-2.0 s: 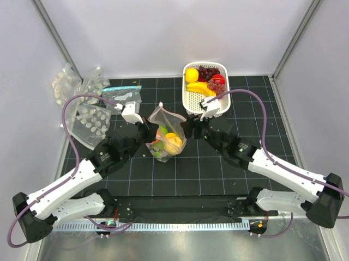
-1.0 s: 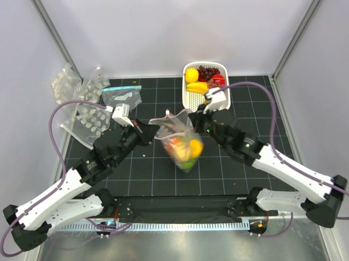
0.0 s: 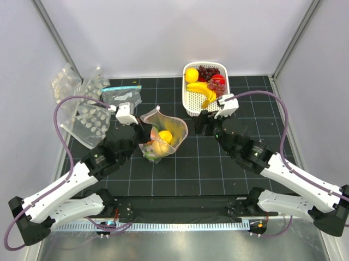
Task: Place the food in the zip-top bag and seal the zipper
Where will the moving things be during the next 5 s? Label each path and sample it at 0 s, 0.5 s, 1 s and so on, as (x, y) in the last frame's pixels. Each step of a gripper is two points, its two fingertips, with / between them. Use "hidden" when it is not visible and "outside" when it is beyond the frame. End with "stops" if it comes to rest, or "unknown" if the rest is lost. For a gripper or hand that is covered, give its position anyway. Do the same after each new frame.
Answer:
bunch of light red grapes: (216, 86) (216, 86) hidden hidden (220, 92) hidden hidden hidden (224, 84) (222, 81) (200, 107)
yellow bananas: (203, 92) (203, 92) (203, 92) (203, 92) (206, 101) stops
robot's right gripper: (194, 117)/(210, 114) (203, 105)/(220, 106) (200, 86)/(214, 88) (203, 99)/(216, 100) (209, 117)/(222, 116) (212, 100)/(229, 102) (206, 88)/(224, 91) (215, 90)/(228, 96) (218, 92)/(222, 94) (220, 80)/(225, 81) (194, 113)/(198, 112)

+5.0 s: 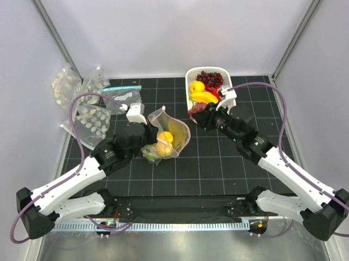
clear zip-top bag with pink zipper, holding fruit: (166, 136) (166, 136) (166, 138) (162, 140) (161, 140) (170, 140) (200, 144) (176, 151) (171, 147) (169, 147) (167, 148)
bunch of light red grapes: (197, 110) (186, 118) (175, 139) (172, 143) (171, 143) (180, 146) (210, 146) (171, 150) (168, 146) (165, 146) (162, 147)
robot's left gripper: (157, 128)/(157, 128) (158, 128)/(158, 128) (162, 127)/(162, 127) (155, 126)/(155, 126) (151, 125)/(151, 125) (173, 132)/(173, 132) (189, 142)/(190, 142) (177, 132)/(177, 132) (172, 130)/(172, 130) (169, 130)/(169, 130) (167, 130)/(167, 130)
robot's right gripper: (193, 114)/(197, 113) (181, 126)/(184, 122) (163, 137)/(176, 125) (172, 127)/(186, 117) (172, 129)/(184, 122) (187, 126)/(187, 126) (198, 118)/(198, 118) (179, 128)/(179, 127) (172, 132)/(174, 130) (165, 140)/(176, 128) (159, 152)/(169, 136)

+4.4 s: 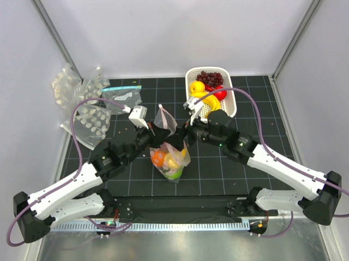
clear zip-top bag with pink zipper, holding fruit: (170, 147) (168, 148) (166, 148) (168, 148) (176, 144) (179, 144) (180, 144) (180, 144) (181, 145) (185, 148) (186, 150)
bunch of light red grapes: (166, 146) (163, 147) (159, 148) (162, 147) (169, 145) (171, 144) (172, 144) (172, 144) (172, 144) (173, 145) (173, 148)
robot's left gripper: (169, 130)/(169, 130) (167, 130)/(168, 130) (165, 131)/(166, 131) (137, 126)/(152, 125) (142, 129)/(159, 131) (145, 125)/(160, 129) (150, 122)/(162, 127) (159, 124)/(165, 128) (159, 123)/(159, 123) (170, 129)/(170, 129) (173, 132)/(173, 132)
robot's right gripper: (165, 139)/(176, 128) (159, 151)/(170, 135) (164, 141)/(169, 136) (175, 133)/(176, 133) (181, 127)/(182, 127) (183, 128)/(184, 128) (184, 128)/(185, 128) (185, 128)/(185, 128) (185, 130)/(185, 129) (182, 133)/(188, 124) (166, 138)/(171, 126)

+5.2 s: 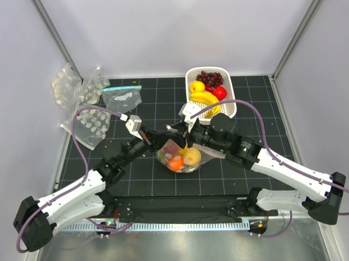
clear zip-top bag with pink zipper, holding fruit: (186, 150) (186, 150) (186, 150) (188, 153) (190, 158) (189, 162) (187, 160) (185, 159) (187, 160) (188, 162) (184, 162)
bunch of light red grapes: (172, 149) (173, 149) (173, 149) (174, 150) (174, 154) (174, 156) (172, 155) (169, 154) (171, 156) (173, 159) (171, 160)
robot's left gripper: (173, 132)/(173, 132) (173, 133)/(173, 133) (173, 133)/(173, 133) (166, 129)/(172, 136) (169, 131)/(174, 138) (175, 136)/(175, 136) (171, 133)/(171, 133) (171, 133)/(171, 133) (173, 135)/(175, 139) (176, 141)/(176, 141) (174, 139)/(174, 139)
robot's right gripper: (166, 134)/(171, 126) (169, 128)/(174, 120) (170, 123)/(171, 122) (171, 127)/(172, 126) (173, 132)/(173, 131) (172, 134)/(172, 133) (173, 131)/(174, 130) (173, 132)/(174, 131) (174, 135)/(175, 134) (174, 140)/(174, 138) (173, 136)/(174, 135)

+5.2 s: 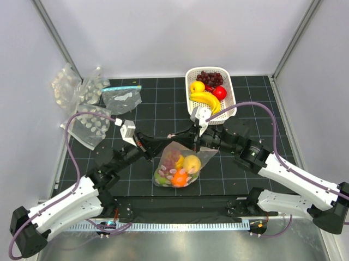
clear zip-top bag with pink zipper, holding fruit: (182, 162) (179, 157) (171, 154) (168, 153) (166, 152) (166, 152) (166, 152) (165, 151) (161, 150) (158, 150) (158, 150)
bunch of light red grapes: (171, 160) (165, 157) (161, 155) (159, 155) (157, 155) (156, 154) (156, 154) (155, 152) (151, 151) (148, 151) (148, 151)
robot's left gripper: (171, 138)/(171, 138) (162, 133)/(162, 133) (143, 127)/(143, 127) (117, 131)/(117, 131) (116, 132)/(122, 127) (132, 125)/(147, 121) (138, 126)/(154, 123) (148, 124)/(148, 124) (141, 124)/(141, 124) (131, 125)/(131, 125) (135, 125)/(135, 125)
robot's right gripper: (172, 135)/(173, 134) (172, 134)/(173, 133) (173, 136)/(174, 135) (178, 136)/(178, 135) (181, 137)/(182, 136) (181, 137)/(182, 136) (181, 138)/(181, 137) (180, 139)/(181, 138) (180, 138)/(180, 137) (182, 138)/(183, 137) (186, 136)/(187, 135)

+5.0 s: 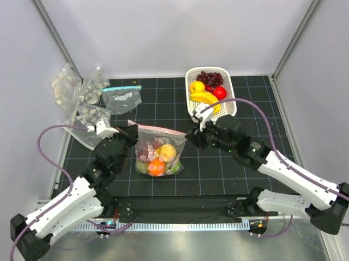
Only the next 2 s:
clear zip-top bag with pink zipper, holding fruit: (158, 150) (170, 138) (191, 127) (197, 125) (197, 125)
bunch of light red grapes: (148, 151) (158, 143) (179, 129) (183, 125) (183, 125)
robot's left gripper: (135, 124)/(135, 124) (126, 128)/(140, 119) (129, 128)/(143, 121) (137, 126)/(151, 125) (134, 126)/(147, 127)
robot's right gripper: (187, 135)/(188, 134) (202, 122)/(203, 121) (215, 105)/(228, 105) (228, 107)/(247, 112) (235, 113)/(253, 120)

